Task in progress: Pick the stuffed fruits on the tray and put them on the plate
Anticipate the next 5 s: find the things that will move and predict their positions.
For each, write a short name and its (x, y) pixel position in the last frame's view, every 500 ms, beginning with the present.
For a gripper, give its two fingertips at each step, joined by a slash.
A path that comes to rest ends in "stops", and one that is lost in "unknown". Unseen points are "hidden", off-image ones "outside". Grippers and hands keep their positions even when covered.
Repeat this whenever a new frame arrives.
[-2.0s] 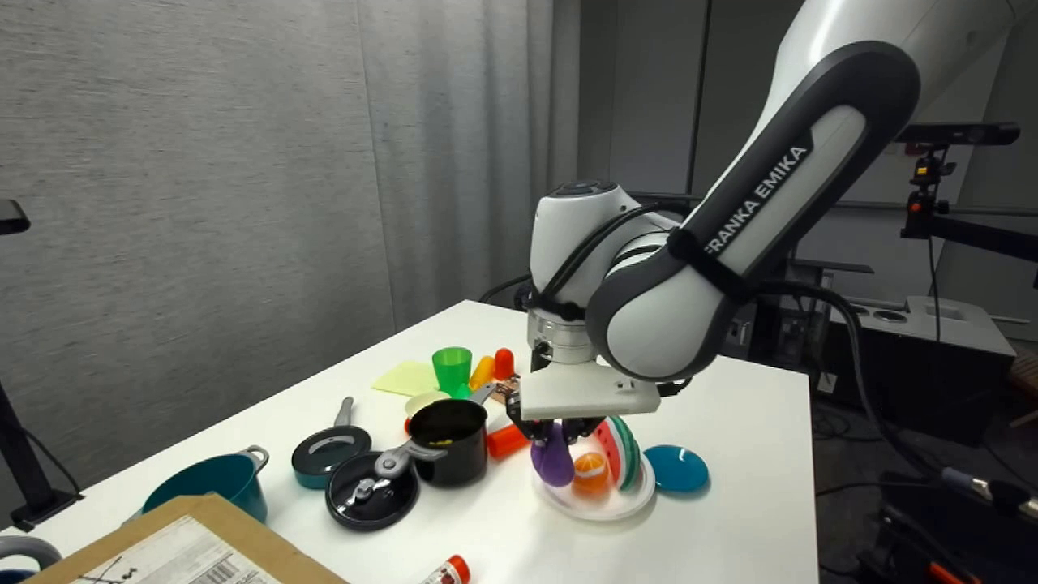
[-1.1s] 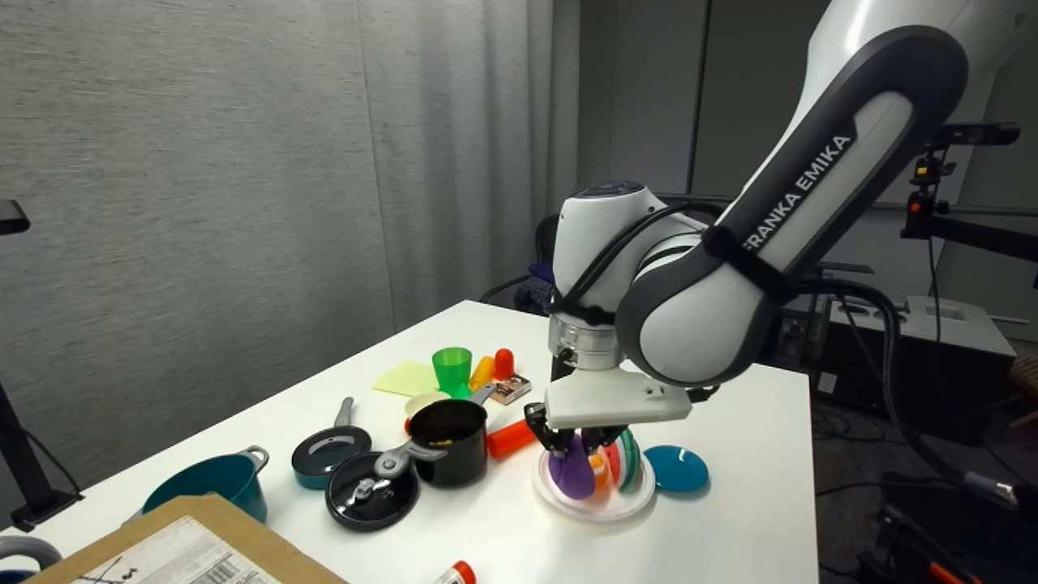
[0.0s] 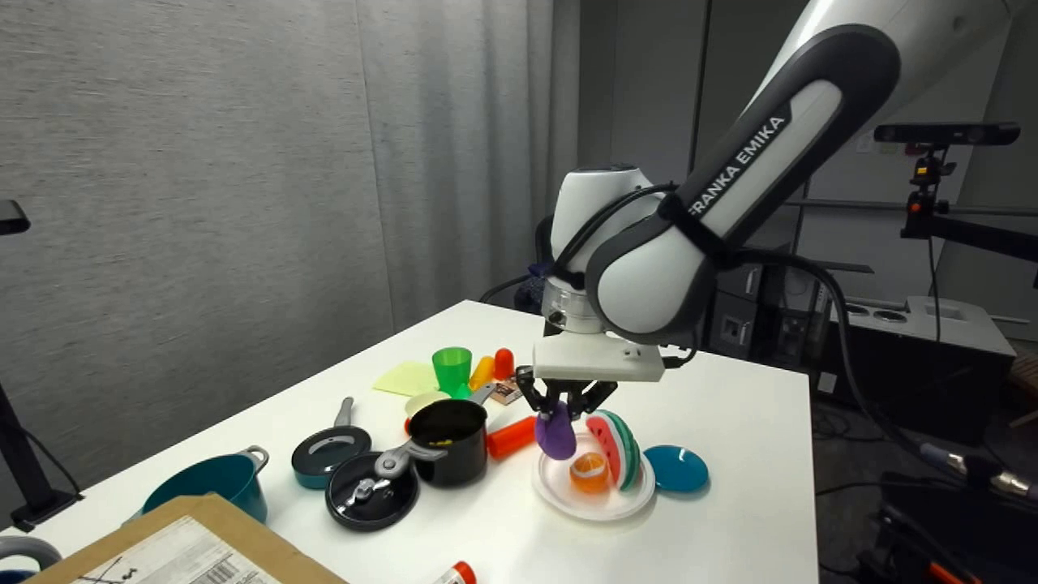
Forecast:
purple plush fruit: (555, 432) (554, 428) (555, 427) (555, 423) (563, 422) (569, 446) (569, 458) stops
white plate: (594, 480) (594, 480) (595, 480) (594, 481) (594, 482) (598, 495) stops
plush orange: (590, 474) (590, 474) (590, 474) (590, 474) (589, 475) (591, 490) (593, 497) stops
gripper: (563, 432)/(550, 432) (565, 427)/(554, 425) (562, 430)/(551, 428) (558, 422)/(546, 419) (571, 422)/(559, 420) (586, 449)/(561, 444) (600, 463)/(542, 453) (595, 439)/(536, 427) (629, 397)/(564, 399) (633, 398)/(567, 401) (631, 442)/(560, 443)

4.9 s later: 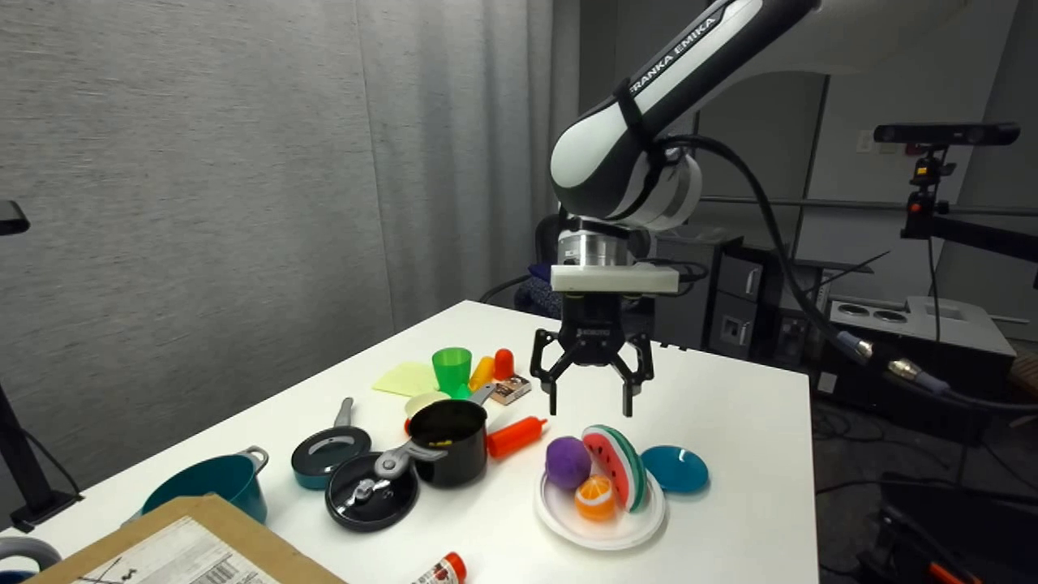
plush strawberry: hidden hidden hidden hidden hidden hidden hidden (598, 574) (605, 542) (613, 510) (620, 489)
gripper: (627, 415)/(559, 415) (646, 536)/(568, 550) outside outside outside outside outside (601, 569)/(590, 574) (598, 473)/(587, 475) (626, 487)/(615, 488) (631, 488)/(611, 492)

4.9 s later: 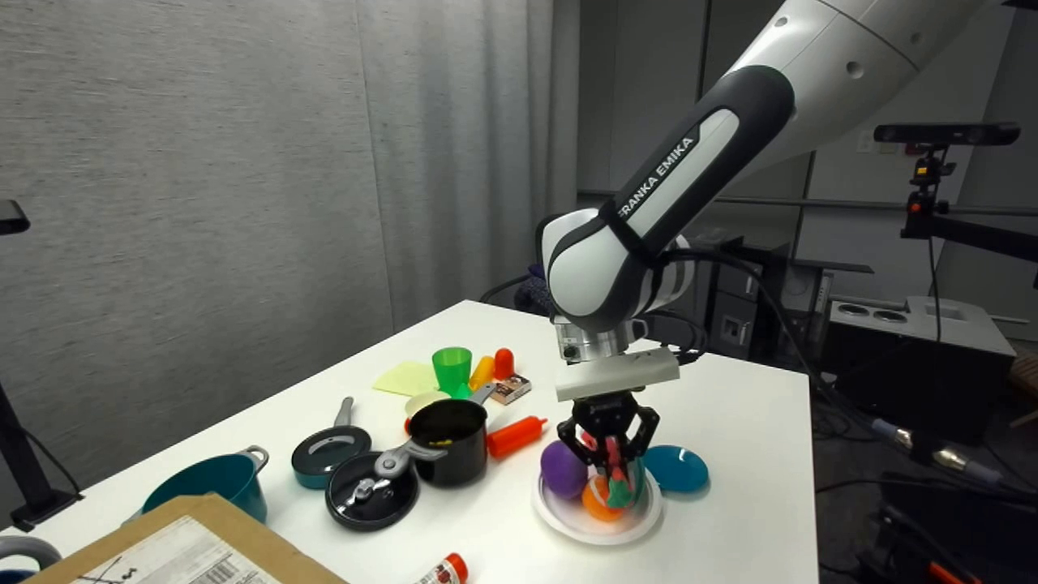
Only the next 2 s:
plush strawberry: (618, 487) (626, 497) (633, 506) (627, 504) (619, 499)
plush orange: (603, 500) (600, 500) (596, 500) (589, 495) (581, 490)
gripper: (626, 489)/(616, 491) (647, 487)/(600, 497) (655, 501)/(590, 516) (625, 468)/(562, 480) (607, 414)/(544, 421)

